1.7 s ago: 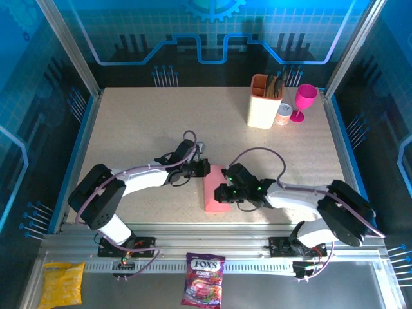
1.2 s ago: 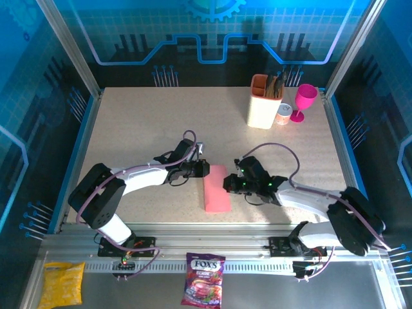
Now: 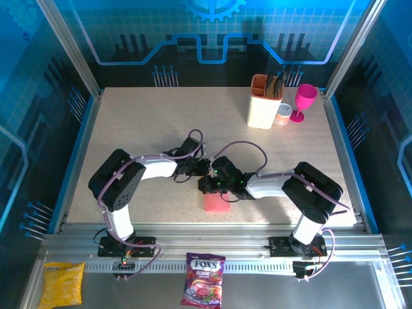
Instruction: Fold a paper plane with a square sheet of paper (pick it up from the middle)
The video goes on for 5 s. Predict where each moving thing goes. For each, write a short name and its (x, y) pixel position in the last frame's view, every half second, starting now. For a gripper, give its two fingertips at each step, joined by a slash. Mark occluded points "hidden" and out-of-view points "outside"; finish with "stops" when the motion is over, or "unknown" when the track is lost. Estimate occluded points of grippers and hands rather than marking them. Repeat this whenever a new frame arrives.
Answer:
robot's left gripper: (208, 170)/(208, 170) (207, 168)/(207, 168) (207, 169)/(207, 169) (208, 170)/(208, 170) (208, 167)/(208, 167) (208, 167)/(208, 167) (207, 167)/(207, 167) (201, 155)/(201, 155) (212, 160)/(214, 160) (211, 171)/(213, 171) (211, 174)/(213, 174)
robot's right gripper: (199, 185)/(199, 185) (202, 189)/(203, 189) (202, 192)/(202, 192) (199, 210)/(199, 210) (208, 216)/(209, 216) (210, 188)/(210, 188) (209, 197)/(209, 197) (207, 197)/(207, 197) (212, 181)/(216, 181) (233, 192)/(241, 193) (226, 199)/(234, 201)

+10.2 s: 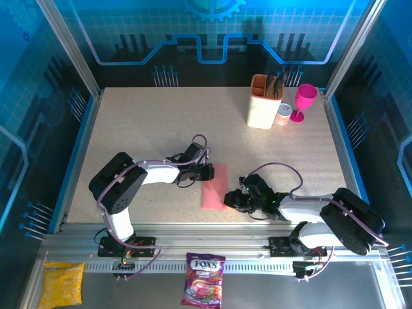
pink folded paper: (215, 186) (215, 185) (215, 183) (216, 181) (217, 181) (221, 181) (224, 182) (226, 182) (227, 184) stops
robot's left gripper: (211, 174)/(212, 174) (211, 174)/(212, 174) (208, 175)/(214, 177) (209, 199)/(217, 205) (213, 196)/(222, 205) (221, 198)/(221, 199) (221, 199)/(221, 199) (228, 198)/(229, 198) (227, 202)/(228, 202) (229, 199)/(229, 200) (225, 194)/(225, 195)
robot's right gripper: (224, 201)/(228, 203) (227, 203)/(227, 203) (224, 197)/(225, 197) (225, 197)/(226, 197) (224, 195)/(225, 196) (223, 195)/(226, 196) (234, 181)/(242, 185) (233, 175)/(234, 176) (226, 174)/(226, 174) (227, 180)/(227, 180) (226, 180)/(226, 180)

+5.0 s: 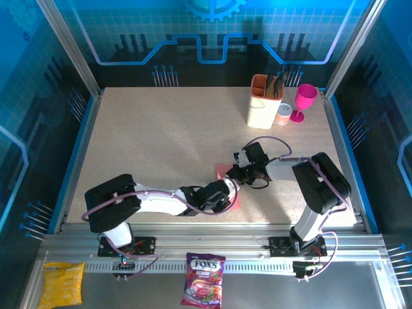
pink folded paper: (229, 186) (225, 185) (222, 184) (220, 183) (219, 183) (218, 182) stops
robot's left gripper: (225, 194)/(225, 195) (220, 195)/(222, 198) (220, 193)/(226, 200) (222, 193)/(224, 196) (221, 188)/(221, 189) (217, 186)/(218, 186) (214, 184)/(214, 184) stops

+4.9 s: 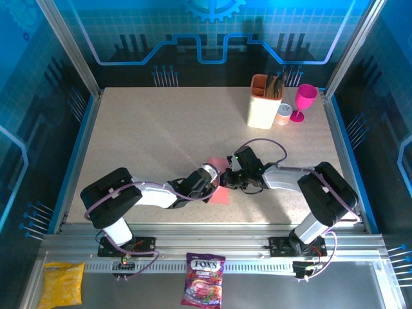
robot's left gripper: (211, 184)/(211, 184) (210, 183)/(211, 183) (205, 178)/(212, 183) (214, 186)/(214, 186) (214, 191)/(214, 191) (205, 194)/(205, 194) (194, 198)/(194, 198) (210, 193)/(210, 193) stops

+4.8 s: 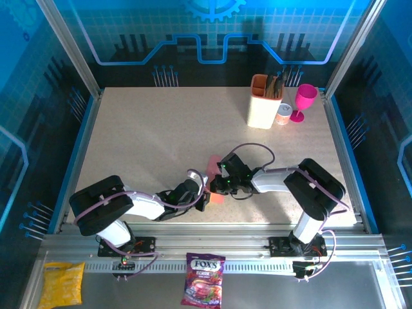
robot's left gripper: (209, 195)/(209, 195) (210, 194)/(210, 194) (207, 194)/(207, 194) (216, 176)/(216, 176) (212, 175)/(213, 175) (210, 180)/(210, 180) (210, 185)/(210, 185) stops
robot's right gripper: (211, 189)/(212, 189) (220, 182)/(220, 182) (224, 180)/(224, 180) (224, 180)/(224, 180) (225, 180)/(228, 181) (228, 187)/(235, 189) (222, 191)/(230, 193) (222, 190)/(229, 193) (222, 190)/(229, 193) (214, 180)/(221, 182) (214, 171)/(221, 173)

